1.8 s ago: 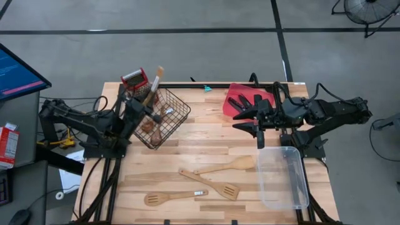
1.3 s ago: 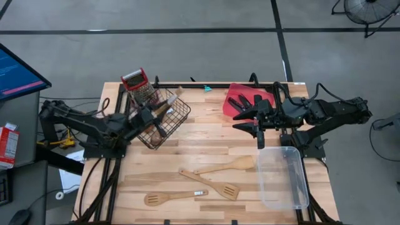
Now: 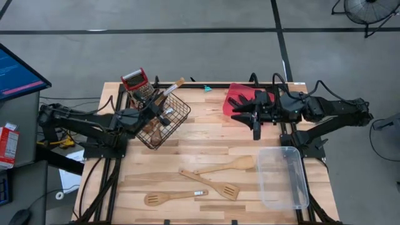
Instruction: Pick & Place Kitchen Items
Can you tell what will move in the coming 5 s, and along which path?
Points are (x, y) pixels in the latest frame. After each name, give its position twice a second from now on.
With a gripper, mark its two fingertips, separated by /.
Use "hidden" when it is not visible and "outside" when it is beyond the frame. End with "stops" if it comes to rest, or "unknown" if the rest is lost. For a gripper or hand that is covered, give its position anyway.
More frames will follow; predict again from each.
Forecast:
solid wooden spoon: (161, 101) (161, 101) (161, 101) (163, 104) (165, 107) (163, 112) (163, 114) (164, 116) (161, 116) (163, 119) (164, 121)
robot's left gripper: (165, 93)/(166, 95) (165, 94)/(166, 95) (165, 94)/(166, 96) (165, 94)/(166, 96) (170, 101)/(171, 103) (165, 107)/(166, 108) (164, 109)/(166, 111) (166, 112)/(167, 113) (164, 110)/(166, 112) (163, 109)/(168, 114) (170, 97)/(174, 107)

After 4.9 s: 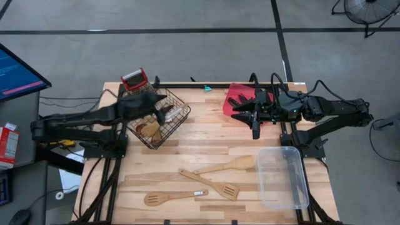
slotted wooden spoon: (174, 197) (174, 197) (174, 197) (174, 197) (174, 197) (174, 197) (174, 197) (174, 197) (173, 193) (171, 183) (169, 180)
robot's left gripper: (167, 97)/(173, 106) (171, 136)/(168, 149) (166, 175)/(163, 188) (162, 187)/(159, 200) (163, 188)/(162, 200) (163, 188)/(162, 199) (163, 196)/(162, 206) (166, 194)/(165, 203) (161, 185)/(161, 194) (161, 176)/(161, 182) (161, 179)/(161, 181)

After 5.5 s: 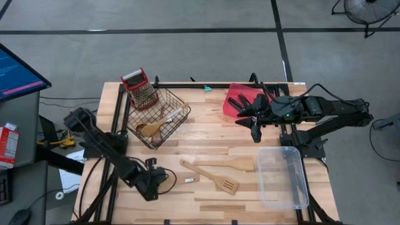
slotted wooden spoon: (167, 184) (166, 187) (166, 187) (166, 187) (165, 185) (162, 178) (156, 163) (138, 142) (126, 137) (137, 130) (145, 124)
robot's left gripper: (162, 180)/(162, 181) (173, 180)/(171, 189) (185, 179)/(184, 192) (187, 178)/(187, 188) (186, 181)/(186, 184) (186, 178)/(186, 180) (183, 149)/(183, 151) (152, 116)/(151, 118) (128, 112)/(125, 114) (139, 104)/(137, 106) (152, 96)/(154, 98)

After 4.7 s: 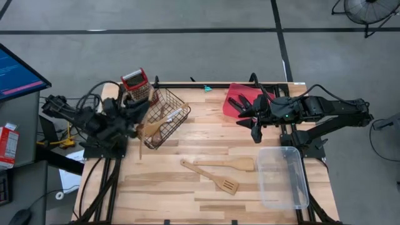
slotted wooden spoon: (144, 125) (145, 123) (150, 132) (134, 150) (99, 157) (84, 159) (85, 167) (97, 177) (120, 181) (130, 169) (140, 146)
robot's left gripper: (150, 99)/(150, 101) (153, 98)/(156, 100) (167, 116)/(168, 119) (132, 150)/(128, 152) (98, 153)/(93, 154) (57, 132)/(50, 133) (87, 163)/(81, 162) (108, 181)/(103, 181) (137, 191)/(133, 192) (159, 173)/(157, 176) (167, 134)/(167, 137)
robot's right gripper: (236, 122)/(238, 116) (236, 122)/(238, 115) (236, 122)/(238, 115) (236, 122)/(238, 115) (236, 119)/(238, 113) (236, 111)/(239, 105) stops

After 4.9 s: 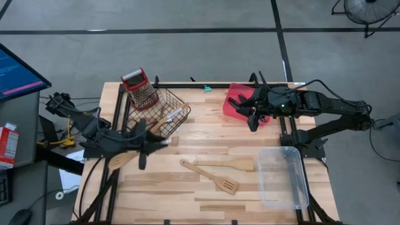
slotted wooden spoon: (141, 152) (137, 124) (135, 112) (142, 109) (156, 98) (163, 102) (167, 111) (166, 116) (165, 119) (165, 121) (164, 122)
robot's left gripper: (167, 142)/(167, 145) (152, 104)/(154, 106) (145, 92)/(148, 94) (151, 89)/(154, 91) (172, 77)/(174, 79) (182, 81)/(184, 83) (181, 91)/(183, 93) (178, 96)/(180, 98) (178, 96)/(180, 98) (177, 96)/(180, 98) (175, 92)/(182, 97)

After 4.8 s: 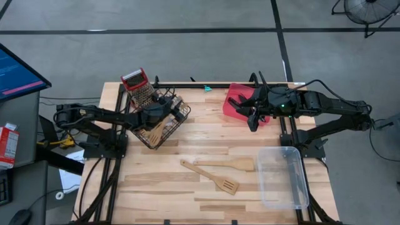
solid wooden spatula: (226, 164) (226, 164) (226, 164) (226, 164) (226, 164) (223, 162) (221, 159) (213, 140) (222, 123) (239, 125) (254, 135)
robot's left gripper: (176, 95)/(182, 99) (167, 86)/(171, 93) (145, 114)/(142, 123) (155, 145)/(151, 152) (155, 156)/(152, 162) (154, 157)/(151, 162) (154, 158)/(151, 162) (154, 157)/(151, 162) (152, 152)/(149, 157) (141, 134)/(139, 139) (144, 137)/(142, 142)
robot's right gripper: (236, 110)/(239, 104) (231, 116)/(234, 110) (218, 146)/(218, 140) (219, 163)/(219, 154) (221, 167)/(221, 156) (219, 163)/(219, 160) (214, 160)/(214, 156) (208, 142)/(209, 138) (220, 120)/(220, 115) (238, 127)/(236, 120) (258, 136)/(253, 128)

